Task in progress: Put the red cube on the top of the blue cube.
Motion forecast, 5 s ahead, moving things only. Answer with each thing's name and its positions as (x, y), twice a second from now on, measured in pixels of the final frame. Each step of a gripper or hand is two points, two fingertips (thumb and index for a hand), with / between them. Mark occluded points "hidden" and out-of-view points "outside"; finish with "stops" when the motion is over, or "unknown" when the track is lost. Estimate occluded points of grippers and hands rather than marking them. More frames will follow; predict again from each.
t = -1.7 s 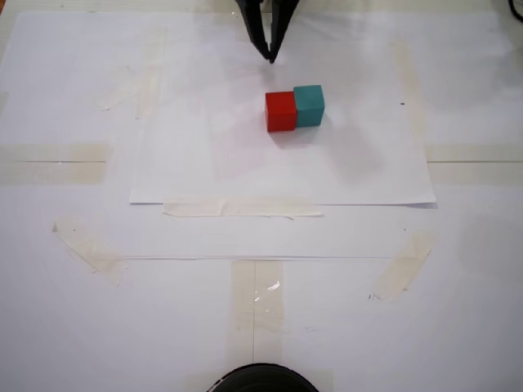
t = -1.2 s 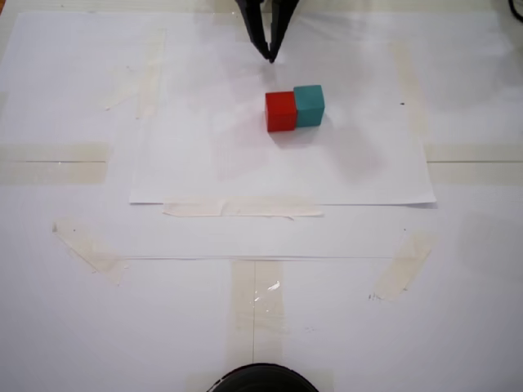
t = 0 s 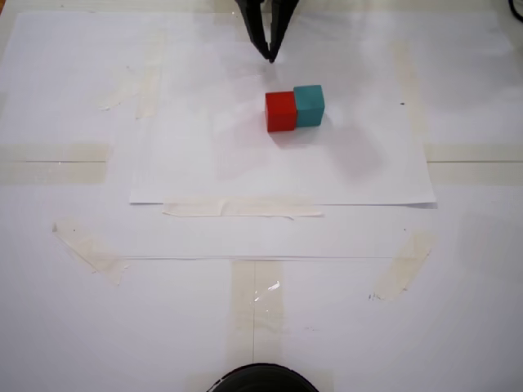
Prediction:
black robot gripper: (267, 58)/(272, 62) (261, 48)/(266, 53) (254, 39)/(259, 44) outside outside outside (275, 23)/(276, 20) (287, 46)/(287, 40) (291, 69)/(292, 63) (289, 89)/(289, 71) (288, 110)/(287, 80)

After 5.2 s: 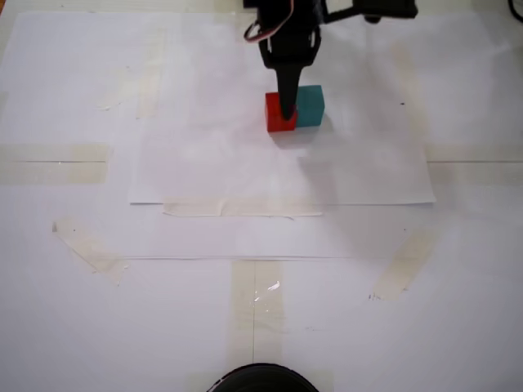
red cube: (280, 111) (280, 111) (280, 111) (280, 111) (280, 108) (280, 105) (280, 96) (279, 88) (291, 81) (305, 78) (314, 77)
black robot gripper: (287, 118)/(286, 83) (285, 126)/(285, 89) (283, 133)/(283, 95) (281, 138)/(282, 100) (279, 132)/(280, 99) (277, 127)/(279, 98) (277, 120)/(279, 90) (277, 113)/(278, 81) (288, 107)/(290, 75) (303, 104)/(305, 71) (311, 101)/(313, 69)

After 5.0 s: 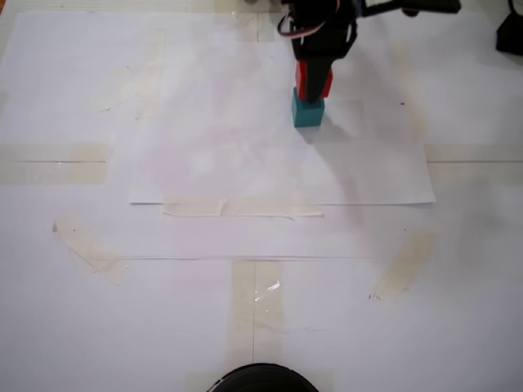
black robot gripper: (311, 101)/(313, 69) (311, 101)/(313, 69) (318, 104)/(319, 72) (316, 106)/(316, 74) (313, 109)/(313, 76) (310, 112)/(311, 78) (308, 127)/(310, 78) (307, 136)/(310, 78) (295, 95)/(302, 42) outside outside

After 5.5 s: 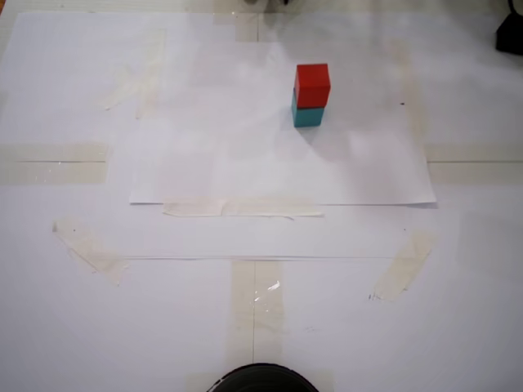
red cube: (312, 86) (354, 60) hidden (314, 111) stops
teal blue cube: (309, 106) (303, 106) (295, 108) (286, 110) stops
black robot gripper: outside outside outside (266, 6)/(271, 11) outside (333, 10)/(338, 14) (331, 39)/(336, 43) (326, 64)/(332, 67) (328, 50)/(330, 48) (330, 59)/(331, 53) (321, 93)/(323, 75)
human hand: outside (314, 61)/(314, 87) (300, 42)/(298, 96) outside outside outside outside outside outside outside outside

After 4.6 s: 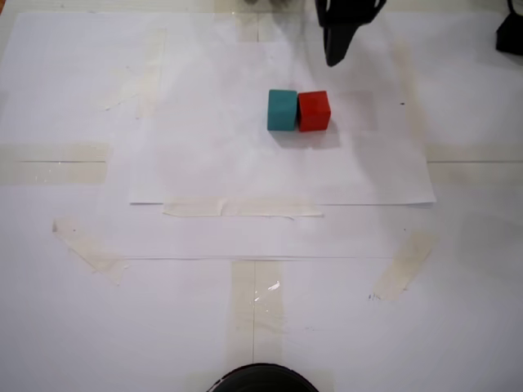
black robot gripper: (330, 65)/(331, 60) (319, 100)/(321, 78) (314, 124)/(315, 88) (311, 128)/(314, 94) (307, 132)/(311, 99) (307, 128)/(311, 99) (317, 124)/(320, 93) (318, 126)/(322, 93) (312, 129)/(317, 97) (308, 129)/(314, 99) (307, 124)/(314, 96)

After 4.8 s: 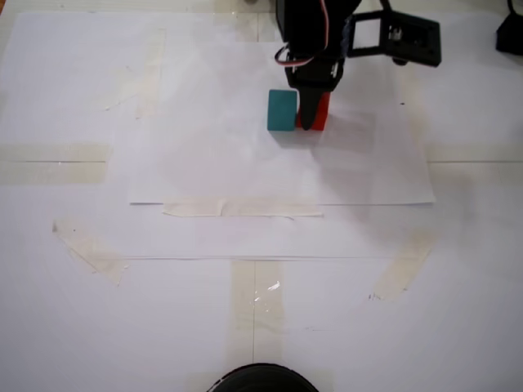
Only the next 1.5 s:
red cube: (313, 110) (315, 98) (314, 87) (295, 85)
black robot gripper: (306, 128)/(313, 100) (307, 118)/(315, 89) (306, 108)/(314, 78) (288, 106)/(294, 77)

